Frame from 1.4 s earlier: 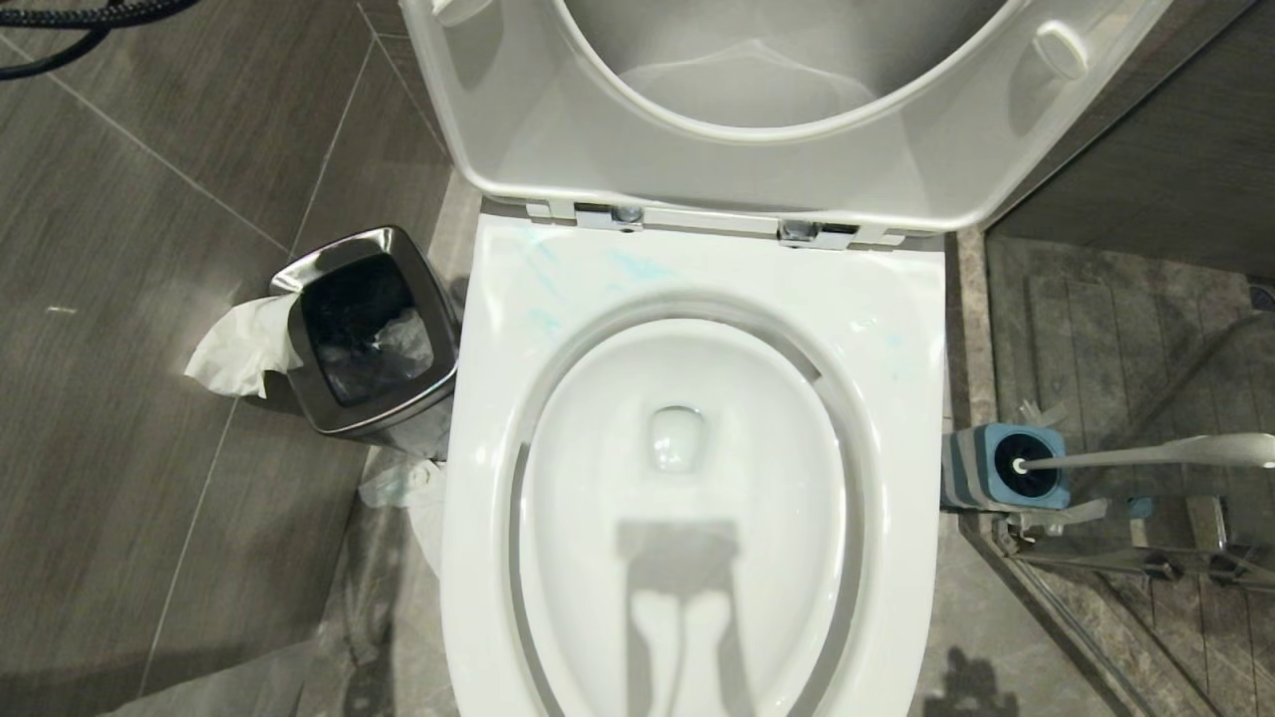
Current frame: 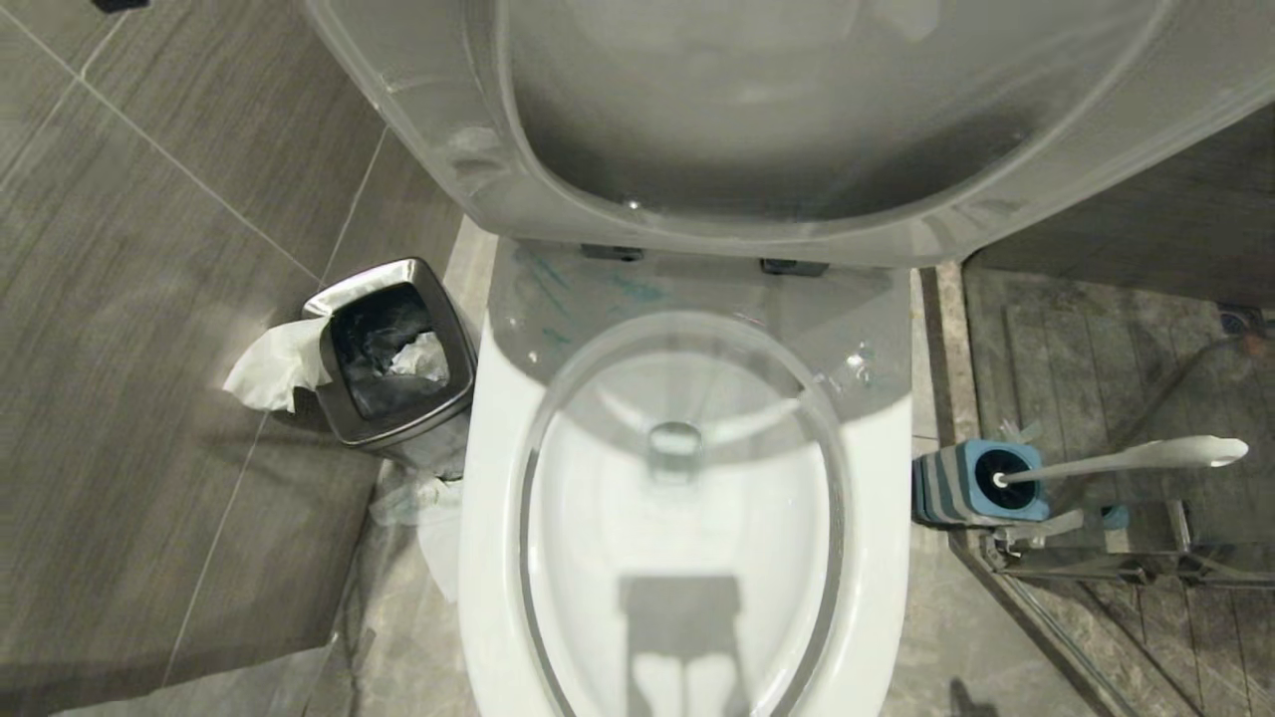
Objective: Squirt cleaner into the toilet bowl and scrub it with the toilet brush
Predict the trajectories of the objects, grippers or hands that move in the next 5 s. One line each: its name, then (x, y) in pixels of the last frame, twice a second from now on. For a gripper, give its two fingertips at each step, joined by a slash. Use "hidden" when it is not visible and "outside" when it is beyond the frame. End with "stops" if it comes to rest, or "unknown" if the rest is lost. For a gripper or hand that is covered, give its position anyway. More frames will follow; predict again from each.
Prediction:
white toilet seat: (787, 131) (790, 215) (794, 298) (794, 378) (781, 445) (769, 499) (756, 526) (747, 546) (742, 563) (733, 561) (714, 528)
white toilet lid: (801, 100) (795, 110) (789, 121) (787, 130) (799, 131) (807, 133) (810, 186) (812, 314) (803, 337) (785, 366) (744, 363)
robot's left gripper: outside outside outside outside outside outside (444, 105)/(447, 107) (470, 159)/(473, 161) outside (197, 105)/(201, 106) (23, 169)/(26, 170)

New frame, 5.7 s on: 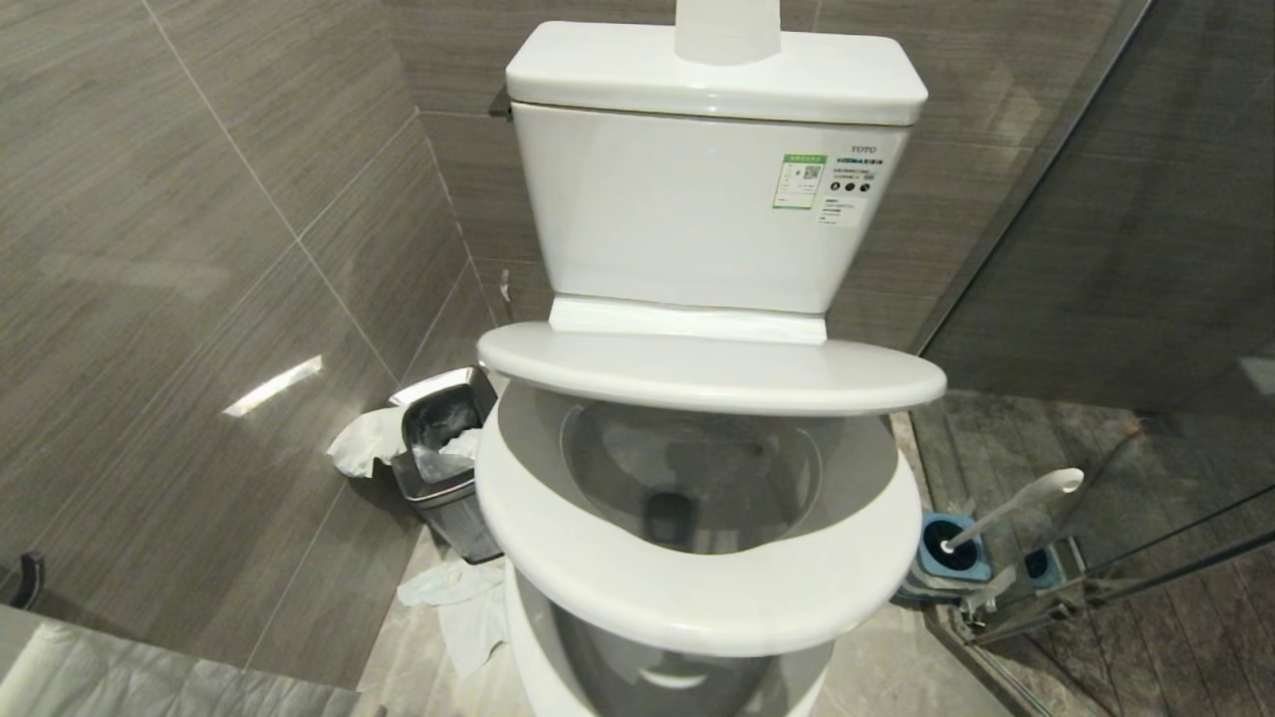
white toilet lid: (709, 368) (708, 379) (706, 392) (701, 433) (693, 491) (686, 526) stops
robot's left gripper: outside (206, 281)/(209, 284) (555, 340)/(558, 342) (643, 435)/(646, 437) (680, 628)/(683, 632) (754, 689)/(757, 692) outside outside (730, 500)/(733, 502) (546, 223)/(549, 224) (385, 158)/(388, 158)

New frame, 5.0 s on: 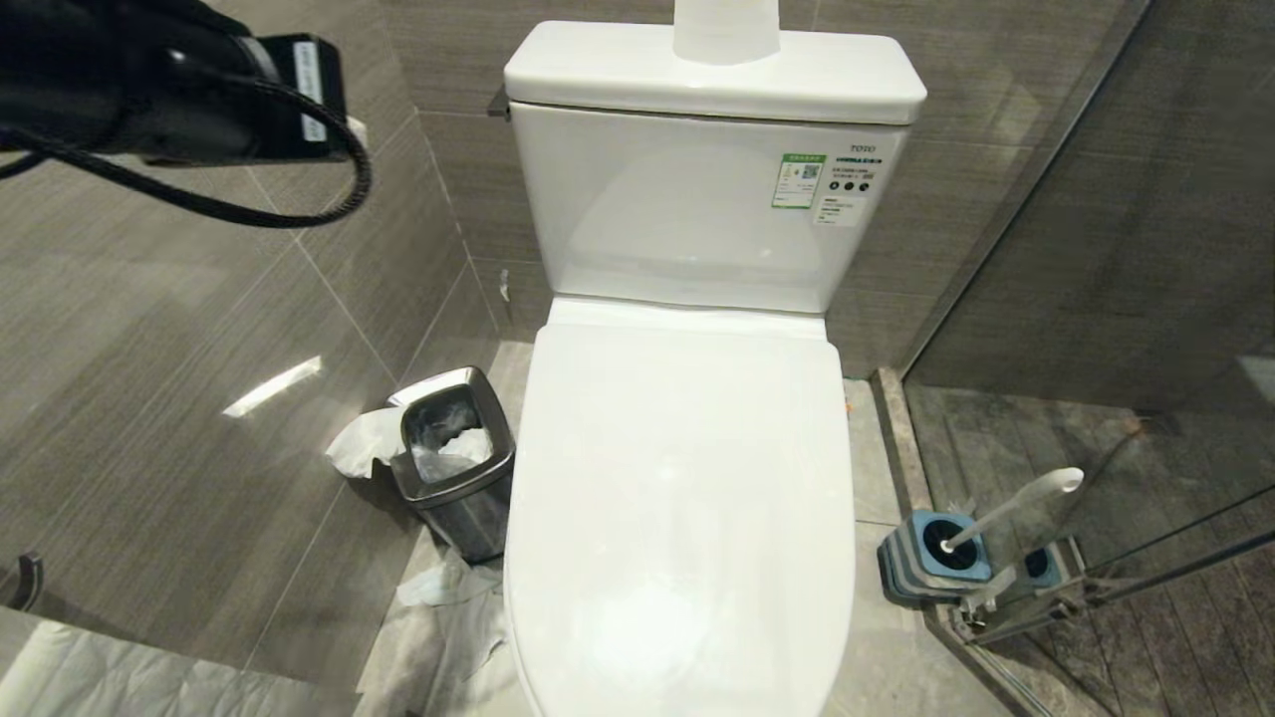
robot's left gripper: (385, 158)/(388, 158) (42, 110)/(45, 110) outside outside outside outside outside outside outside outside outside

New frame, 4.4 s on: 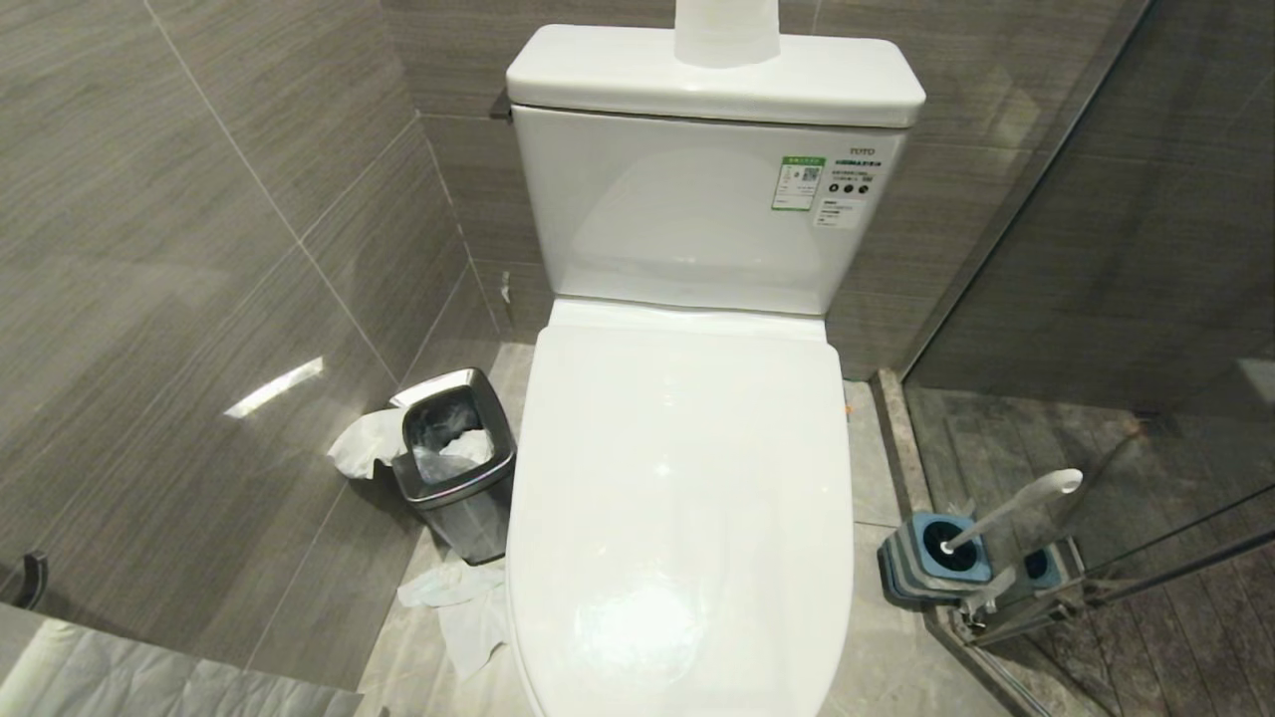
white toilet lid: (681, 522) (681, 522) (681, 522) (681, 522) (681, 522) (681, 522) (681, 522) (679, 533) (676, 547) stops

